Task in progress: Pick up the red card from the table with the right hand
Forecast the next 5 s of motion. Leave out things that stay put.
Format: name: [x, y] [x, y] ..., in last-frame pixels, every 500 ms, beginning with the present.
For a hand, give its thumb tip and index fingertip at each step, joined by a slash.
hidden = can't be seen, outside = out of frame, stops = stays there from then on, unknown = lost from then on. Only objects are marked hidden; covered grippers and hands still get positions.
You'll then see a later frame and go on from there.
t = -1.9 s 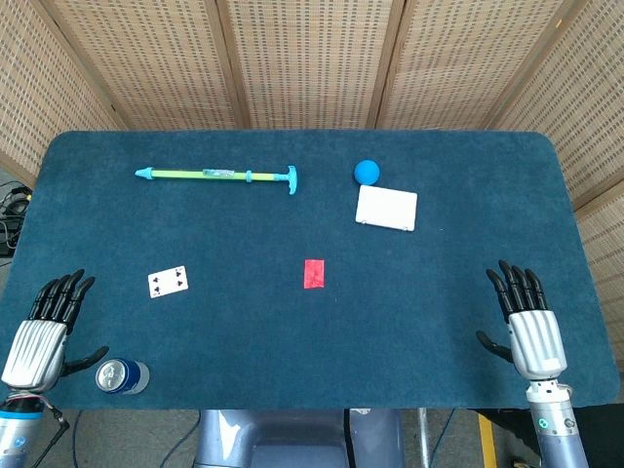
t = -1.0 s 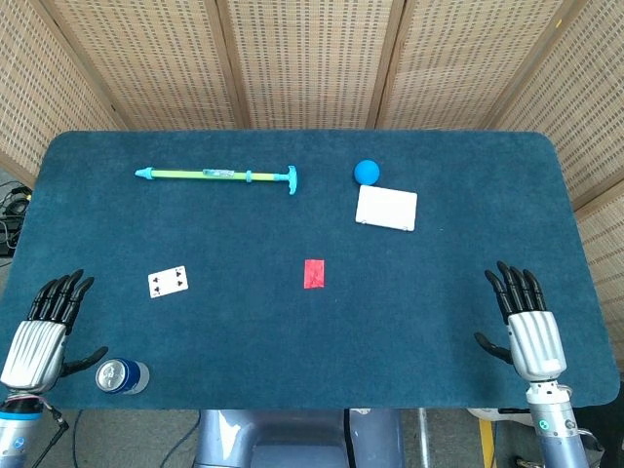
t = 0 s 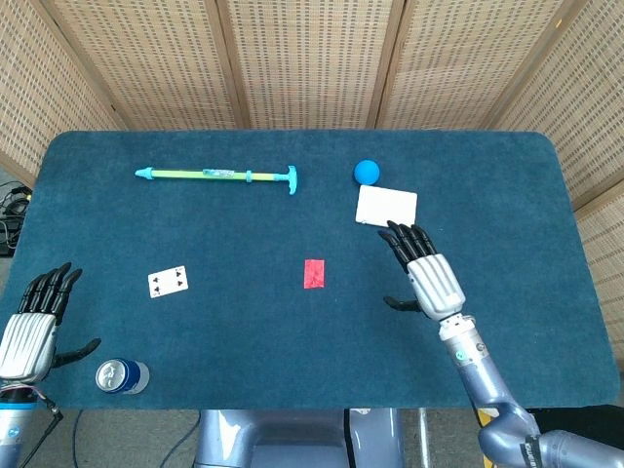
left robot hand: [99, 340]/[81, 270] [95, 335]/[73, 265] stops
right robot hand: [385, 298]/[379, 232] [335, 298]/[331, 232] [313, 300]/[308, 237] [308, 298]/[304, 237] [310, 295]/[306, 236] [311, 291]/[307, 236] [309, 284]/[303, 228] [316, 260]/[307, 222] [313, 281]/[306, 230] [315, 289]/[308, 238] [314, 291]/[306, 242]

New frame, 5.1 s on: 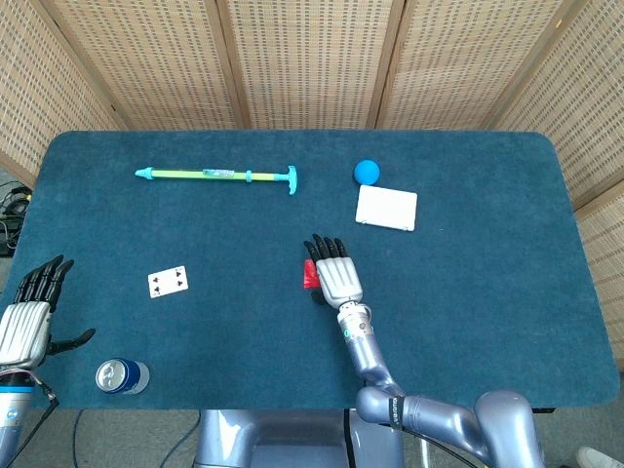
red card: [314, 274] [314, 274] [314, 272] [314, 272] [314, 272] [314, 272] [314, 272] [313, 268] [312, 262] [311, 249] [327, 240]
right robot hand: [314, 292]/[305, 243] [311, 287]/[305, 247] [309, 283]/[306, 259] [309, 282]/[308, 271] [311, 281]/[309, 275] [310, 281]/[310, 278] [309, 281]/[310, 278] [311, 272]/[310, 269] [306, 256]/[306, 254] [308, 239]/[308, 235] [326, 233]/[326, 229]

